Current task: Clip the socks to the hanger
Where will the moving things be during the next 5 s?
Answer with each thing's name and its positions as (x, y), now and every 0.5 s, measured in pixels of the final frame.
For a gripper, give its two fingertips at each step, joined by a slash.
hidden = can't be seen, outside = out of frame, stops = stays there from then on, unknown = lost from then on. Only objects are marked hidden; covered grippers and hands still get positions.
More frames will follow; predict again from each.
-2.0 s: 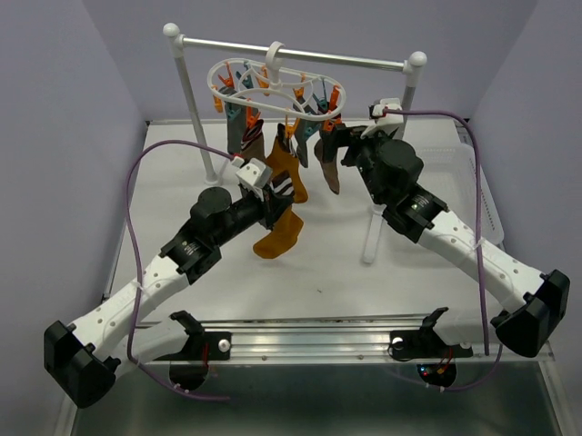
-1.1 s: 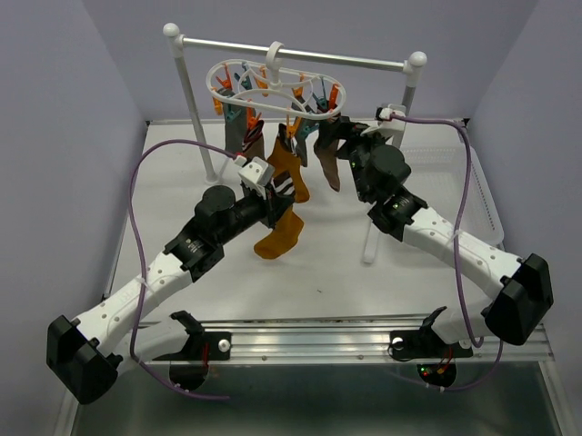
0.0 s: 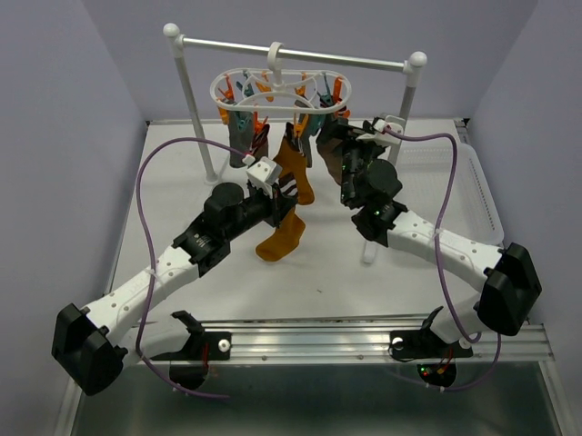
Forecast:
mustard sock with striped cuff: (283, 223) (283, 222) (286, 202) (275, 169) (271, 168) (269, 166) (272, 167) stops
orange clothes peg: (342, 113) (339, 112) (337, 105) (332, 99) (336, 101) (337, 110) (340, 109) (339, 103) (336, 96) (339, 98) (342, 100)
robot's left gripper: (297, 198)/(297, 198) (296, 197)/(296, 197) (297, 175)/(297, 175) (283, 129)/(283, 129) (276, 123)/(276, 123) (277, 124)/(277, 124) (281, 127)/(281, 127) stops
robot's right gripper: (329, 110)/(364, 119) (333, 114)/(368, 122) (327, 118)/(364, 122) (346, 113)/(384, 116) (339, 109)/(373, 107) (322, 112)/(354, 106) (324, 109)/(356, 106) (328, 107)/(361, 103) (322, 98)/(352, 95) (319, 97)/(348, 95) (320, 97)/(347, 94)

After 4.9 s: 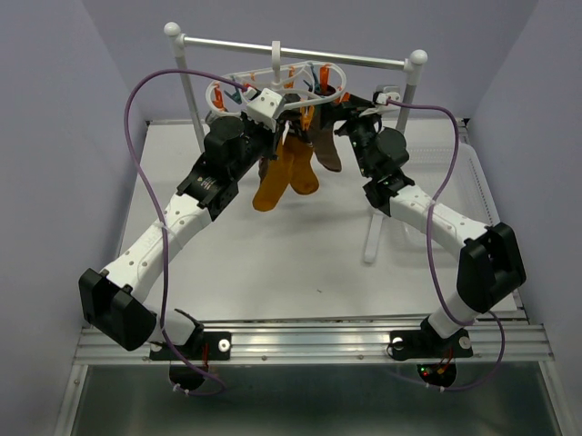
mustard sock with striped cuff: (275, 168) (275, 169) (273, 168) (272, 166) (270, 170) (282, 190) (298, 198) (309, 192) (311, 185) (311, 183) (311, 180)
orange clothes peg: (342, 100) (341, 98) (341, 99) (341, 100) (340, 96) (335, 98) (330, 105) (326, 115) (321, 122) (319, 126) (317, 130)
robot's left gripper: (283, 125)/(283, 125) (283, 125)/(283, 125) (281, 123)/(281, 123) (279, 123)/(279, 123) (278, 124)/(278, 124) (290, 157)/(290, 157) (318, 176)/(318, 176) (330, 159)/(330, 159) (322, 157)/(322, 157) (325, 162)/(325, 162) (323, 164)/(323, 164)
robot's right gripper: (320, 97)/(347, 95) (323, 95)/(350, 92) (325, 95)/(348, 92) (330, 95)/(341, 93) (328, 93)/(337, 91) (325, 92)/(334, 91) (324, 96)/(333, 95) (320, 102)/(328, 100) (314, 110)/(322, 107) (311, 113)/(318, 109) (309, 120)/(316, 114)

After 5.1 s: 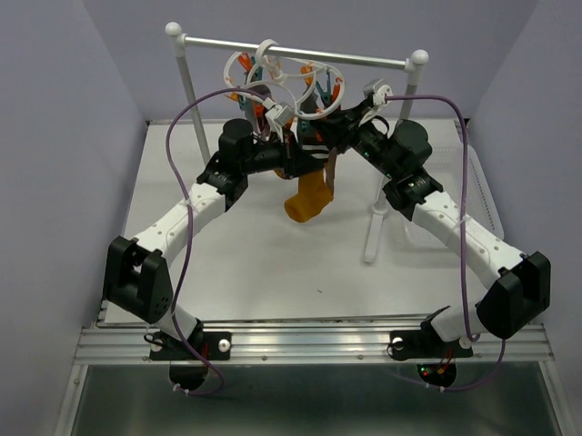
white oval clip hanger: (283, 85) (284, 85) (284, 86) (283, 88) (281, 90) (283, 91) (288, 94) (292, 94) (295, 94) (292, 94) (289, 94)
orange clothes peg: (317, 130) (316, 132) (315, 134) (313, 135) (312, 137) (311, 139) (313, 142) (315, 143) (316, 143) (313, 143) (310, 143)
robot's left gripper: (323, 164)/(323, 164) (322, 162)/(322, 162) (320, 165)/(320, 165) (321, 168)/(321, 168) (321, 168)/(321, 168) (320, 170)/(320, 170) (319, 177)/(319, 177) (320, 176)/(320, 176) (318, 165)/(318, 165) stops
robot's right gripper: (309, 120)/(316, 115) (306, 124)/(313, 118) (304, 124)/(310, 117) (303, 125)/(308, 117) (302, 130)/(307, 122) (302, 130)/(308, 122) (303, 133)/(308, 125) (307, 135)/(312, 126) (306, 137)/(311, 129) (301, 136)/(306, 128) (300, 135)/(305, 126)

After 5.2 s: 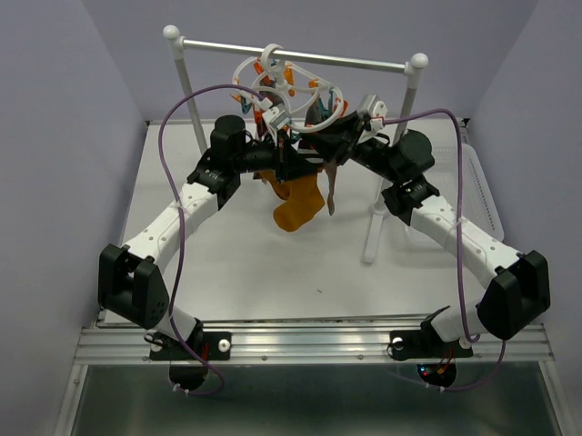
robot's left gripper: (317, 169)/(317, 169) (317, 174)/(317, 174) (316, 173)/(316, 173) (316, 172)/(316, 172) (316, 171)/(316, 171) (316, 172)/(316, 172) (317, 171)/(317, 171) (317, 175)/(317, 175) (316, 175)/(316, 175) (316, 181)/(316, 181) (315, 180)/(315, 180)
robot's right gripper: (300, 134)/(305, 125) (299, 133)/(304, 124) (299, 135)/(303, 126) (299, 136)/(303, 127) (299, 136)/(303, 127) (299, 136)/(303, 127) (298, 137)/(303, 128) (298, 138)/(302, 128) (298, 141)/(301, 132) (298, 144)/(301, 135) (300, 147)/(303, 138)

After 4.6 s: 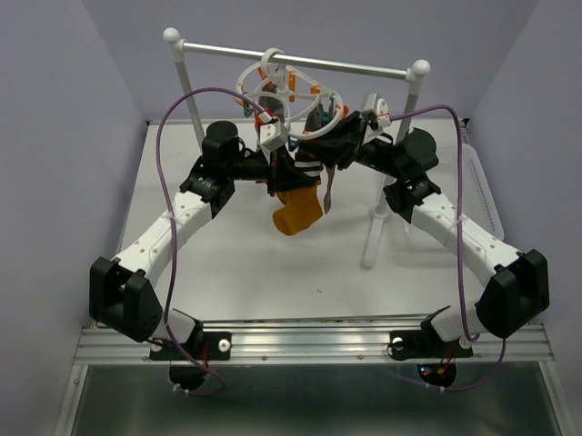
mustard sock with striped cuff: (301, 194) (299, 194) (298, 194) (300, 188) (301, 182) (302, 180) (302, 179) (302, 178) (300, 175) stops
orange clothes peg: (309, 148) (312, 150) (312, 148) (319, 145) (326, 142) (332, 133) (337, 126) (334, 125) (330, 125) (328, 125) (332, 122)
robot's left gripper: (316, 181)/(316, 181) (315, 179)/(315, 179) (315, 179)/(315, 179) (318, 169)/(318, 169) (319, 168)/(319, 168) (320, 167)/(320, 167) (321, 163)/(321, 163) (320, 163)/(320, 163) (316, 160)/(316, 160) stops
robot's right gripper: (298, 145)/(301, 136) (305, 146)/(309, 138) (314, 149)/(324, 134) (316, 159)/(329, 143) (330, 153)/(355, 140) (319, 142)/(342, 136) (320, 129)/(339, 123) (322, 121)/(341, 115) (322, 117)/(339, 111) (323, 117)/(336, 112) (327, 116)/(334, 113)

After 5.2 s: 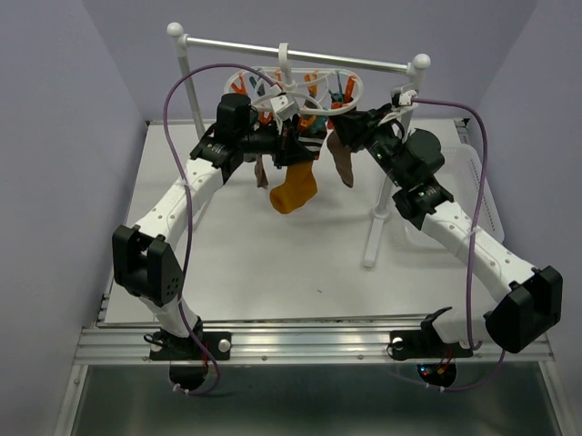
robot's left gripper: (314, 156)/(314, 156) (314, 154)/(314, 154) (313, 148)/(313, 148) (308, 145)/(308, 145) stops
robot's right gripper: (329, 114)/(336, 111) (325, 121)/(338, 116) (324, 123)/(339, 117) (328, 123)/(343, 116) (331, 129)/(345, 121) (330, 130)/(345, 122) (324, 131)/(339, 125) (326, 123)/(338, 118) stops

